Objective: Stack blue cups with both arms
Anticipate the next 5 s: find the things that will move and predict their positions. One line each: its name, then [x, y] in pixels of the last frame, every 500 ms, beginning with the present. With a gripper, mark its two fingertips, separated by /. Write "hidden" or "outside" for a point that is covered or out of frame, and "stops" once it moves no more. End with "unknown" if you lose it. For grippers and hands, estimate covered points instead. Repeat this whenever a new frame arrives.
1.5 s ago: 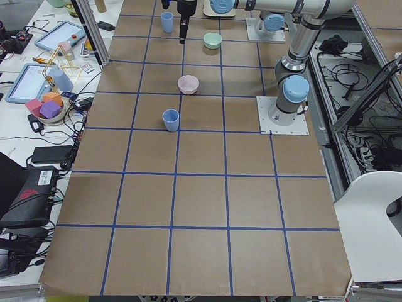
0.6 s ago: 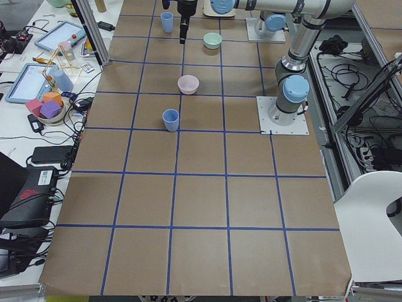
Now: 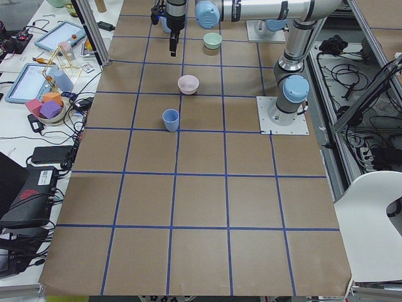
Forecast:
blue cup: [171, 120] [171, 120] [171, 120] [169, 118] [167, 114] [164, 111] [176, 87] [188, 64] [200, 48] [215, 53] [221, 56]
robot's left gripper: [172, 60]/[175, 48] [164, 95]/[167, 82] [168, 112]/[171, 98] [171, 116]/[174, 104] [169, 114]/[170, 112] [166, 103]/[166, 103] [170, 72]/[170, 71] [185, 46]/[185, 46] [205, 42]/[205, 42] [216, 47]/[216, 47] [218, 51]/[217, 51]
robot's right gripper: outside outside outside outside outside outside outside [170, 6]/outside [167, 14]/[168, 6] [168, 19]/[169, 11] [169, 20]/[170, 16]

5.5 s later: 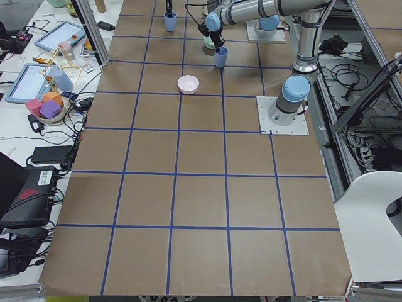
blue cup: [170, 21] hidden hidden hidden [207, 29] [209, 32] [214, 37] [217, 40] [219, 41] [223, 46] [224, 49]
robot's left gripper: [219, 53]/[216, 51] [210, 47]/[204, 39] [185, 43]/[181, 33] [173, 50]/[173, 37] [180, 48]/[180, 35] [189, 52]/[189, 40] stops
robot's right gripper: [172, 16]/[172, 16] [174, 12]/[174, 11] [184, 6]/[184, 6] [196, 13]/[196, 13] [206, 24]/[206, 24] [213, 33]/[213, 32] [216, 35]/[216, 35] [217, 36]/[217, 35] [219, 37]/[219, 37] [219, 38]/[218, 35] [211, 31]/[209, 22]

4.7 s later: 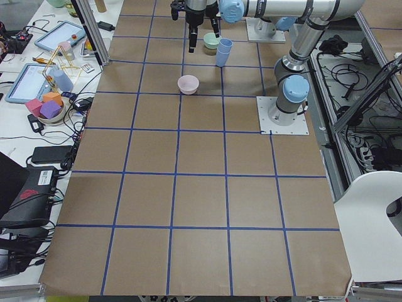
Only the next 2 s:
robot's right gripper: [217, 38]/[216, 31] [203, 23]/[202, 12] [193, 6]/outside outside outside

